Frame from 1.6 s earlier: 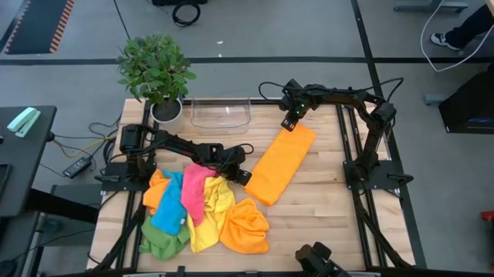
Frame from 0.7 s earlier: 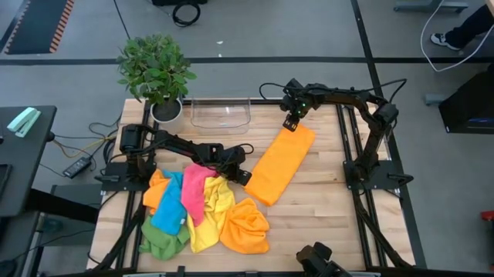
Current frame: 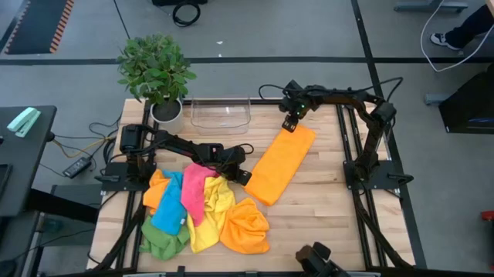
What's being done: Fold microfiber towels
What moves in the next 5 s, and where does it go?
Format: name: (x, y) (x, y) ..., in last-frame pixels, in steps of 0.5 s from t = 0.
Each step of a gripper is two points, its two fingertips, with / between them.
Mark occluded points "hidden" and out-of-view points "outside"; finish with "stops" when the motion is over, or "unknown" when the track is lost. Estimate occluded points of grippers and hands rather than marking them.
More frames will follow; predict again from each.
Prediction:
robot's left gripper: (245, 181)/(245, 181) (245, 181)/(245, 181) (256, 178)/(256, 178) (261, 185)/(261, 185) (267, 180)/(267, 180) (255, 183)/(255, 183) (254, 186)/(254, 186) (254, 181)/(254, 181) (254, 182)/(255, 182) stops
robot's right gripper: (288, 124)/(291, 121) (289, 118)/(289, 118) (294, 119)/(294, 119) (292, 118)/(292, 118) (297, 117)/(297, 116) (293, 118)/(293, 118) (291, 118)/(291, 118) (293, 113)/(296, 108) (286, 166)/(288, 163) (280, 192)/(281, 192) (284, 194)/(284, 194)

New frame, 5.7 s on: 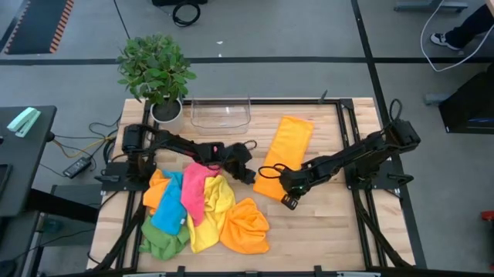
orange microfiber towel: (283, 158) (283, 158) (283, 158) (283, 158) (283, 158) (283, 159) (283, 160) (284, 162) (284, 165) (278, 170) (272, 174)
robot's left gripper: (254, 181)/(256, 182) (257, 191)/(254, 197) (259, 187)/(253, 196) (258, 185)/(253, 192) (257, 185)/(254, 191) (257, 185)/(254, 191) (256, 189)/(253, 194) (254, 193)/(254, 194) (260, 185)/(260, 185) (252, 183)/(252, 183) (242, 189)/(241, 189)
robot's right gripper: (289, 196)/(289, 196) (291, 202)/(291, 201) (287, 210)/(286, 199) (283, 212)/(283, 202) (284, 207)/(284, 197) (287, 206)/(287, 199) (287, 206)/(287, 202) (287, 205)/(287, 203) (284, 209)/(285, 207) (286, 208)/(287, 206) (282, 187)/(283, 186)

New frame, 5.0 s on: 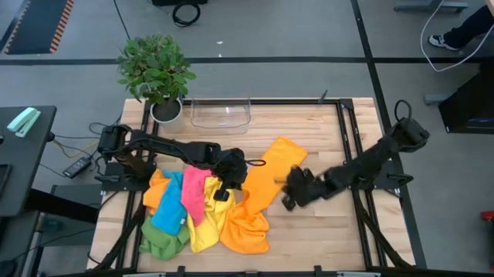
robot's left gripper: (242, 189)/(241, 189) (245, 187)/(245, 187) (248, 164)/(248, 164) (264, 161)/(264, 161) (277, 155)/(277, 156) (278, 148)/(279, 148) (278, 139)/(281, 144) (246, 156)/(247, 163) (249, 168)/(249, 171) (251, 166)/(251, 167) (250, 164)/(250, 165)
robot's right gripper: (282, 187)/(283, 186) (282, 187)/(283, 186) (284, 184)/(285, 183) (300, 167)/(301, 166) (302, 167)/(303, 166) (298, 171)/(299, 170) (299, 171)/(300, 170) (288, 161)/(289, 160) (266, 155)/(267, 154) (258, 157)/(262, 152) (259, 157)/(261, 152)

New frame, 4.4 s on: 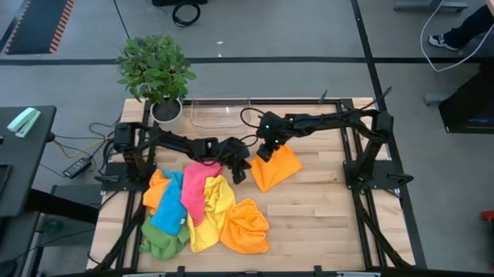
orange microfiber towel: (275, 166) (275, 166) (275, 166) (274, 166) (275, 166) (280, 167) (285, 166) (286, 166) (284, 168) stops
robot's left gripper: (252, 166)/(252, 167) (250, 164)/(250, 165) (249, 164)/(249, 164) (247, 165)/(247, 165) (247, 165)/(247, 165) (250, 165)/(250, 165) (260, 173)/(260, 173) (267, 170)/(267, 170) (264, 157)/(264, 158) (264, 159)/(264, 159) (263, 168)/(263, 168)
robot's right gripper: (259, 156)/(261, 152) (258, 157)/(262, 152) (261, 156)/(261, 156) (281, 159)/(281, 159) (297, 171)/(297, 171) (299, 164)/(299, 164) (307, 161)/(309, 158) (310, 159)/(312, 157) (304, 190)/(304, 190) (307, 176)/(307, 175) (306, 166)/(309, 165)

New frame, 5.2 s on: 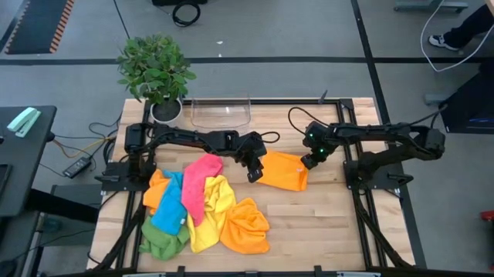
robot's right gripper: (305, 167)/(309, 165) (306, 166)/(308, 165) (305, 162)/(307, 162) (308, 161)/(309, 160) (306, 165)/(310, 163) (304, 163)/(308, 161) (303, 167)/(307, 165) (305, 166)/(306, 165) (303, 161)/(304, 160) stops

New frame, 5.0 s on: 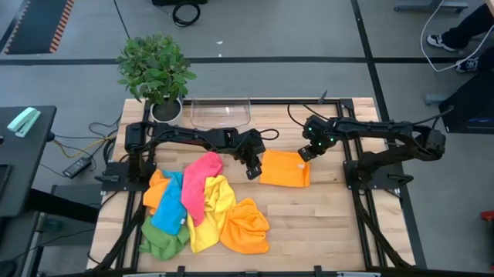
robot's right gripper: (305, 158)/(309, 156) (304, 162)/(309, 160) (303, 162)/(307, 160) (303, 154)/(308, 152) (302, 160)/(306, 158) (303, 163)/(307, 161) (304, 165)/(308, 163) (306, 164)/(307, 163) (304, 158)/(304, 158) (302, 155)/(302, 155) (304, 147)/(304, 147)

